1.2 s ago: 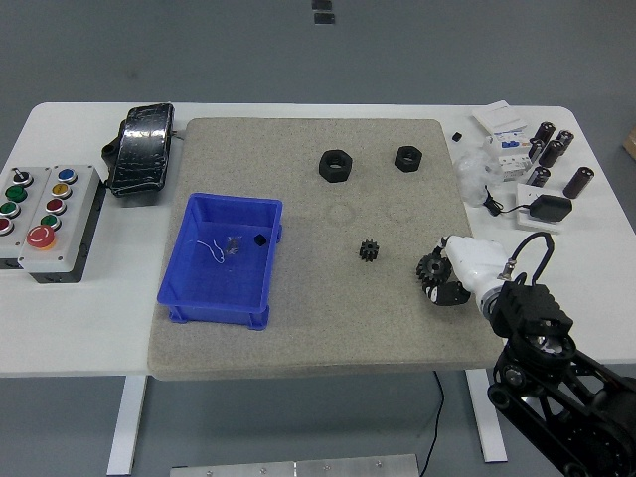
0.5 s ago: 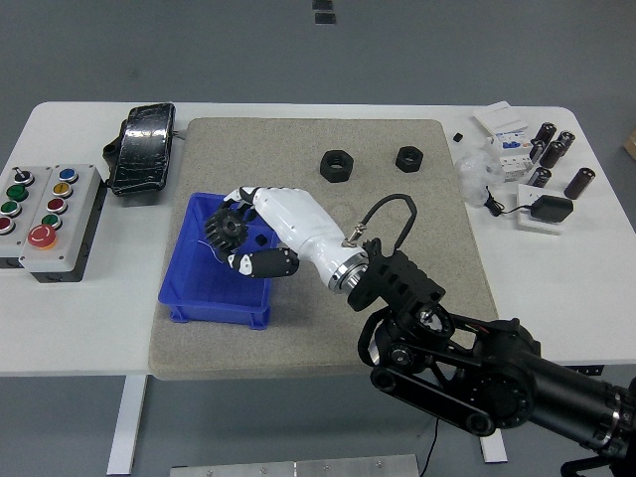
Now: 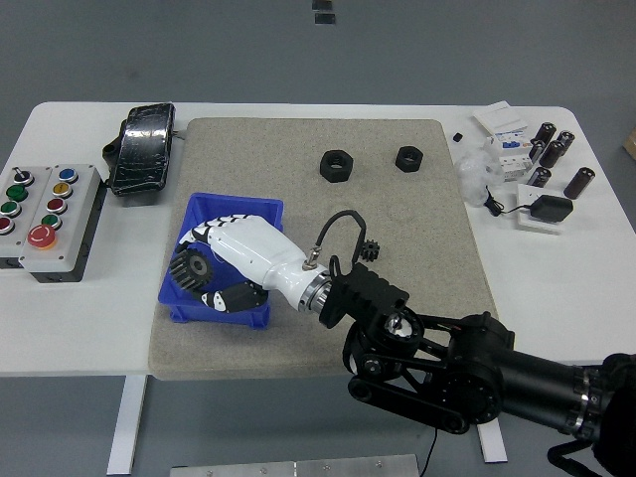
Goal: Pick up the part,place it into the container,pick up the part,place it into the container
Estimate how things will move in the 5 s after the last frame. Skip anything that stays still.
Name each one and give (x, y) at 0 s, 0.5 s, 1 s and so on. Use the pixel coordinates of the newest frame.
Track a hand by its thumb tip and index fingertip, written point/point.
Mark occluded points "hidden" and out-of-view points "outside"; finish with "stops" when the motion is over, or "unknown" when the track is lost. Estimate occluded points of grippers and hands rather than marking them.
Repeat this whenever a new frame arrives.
large black gear: (191, 269) (207, 265) (241, 263) (257, 270) (255, 278) stops
small black gear: (369, 250) (369, 250) hidden hidden (369, 250) (369, 248) (338, 243) (230, 247) (212, 272) (227, 292) (228, 296)
white and black robot hand: (194, 292)/(177, 251) (208, 286)/(201, 245) (229, 274)/(232, 206) (289, 267)/(297, 200) (358, 264)/(366, 226) (363, 258)/(363, 237) (335, 254)/(332, 231) (234, 262)/(222, 231) (220, 281)/(206, 247) (240, 283)/(227, 228) (282, 212)/(304, 155)

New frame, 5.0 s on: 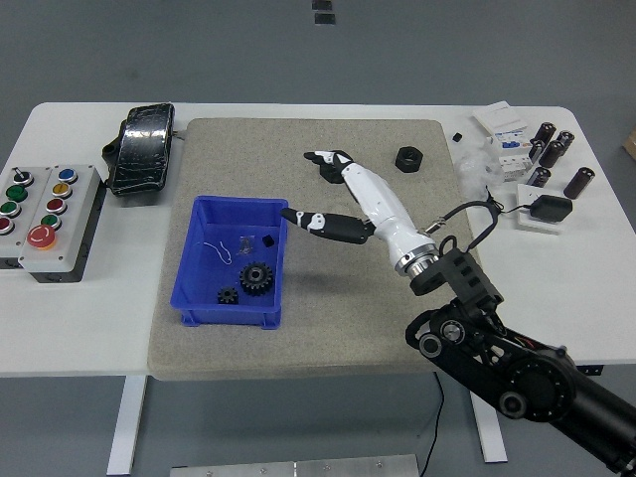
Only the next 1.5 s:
white and black robot hand: (282, 212)/(304, 155) (452, 177)/(460, 162) (498, 160)/(499, 150) (499, 159)/(500, 149)

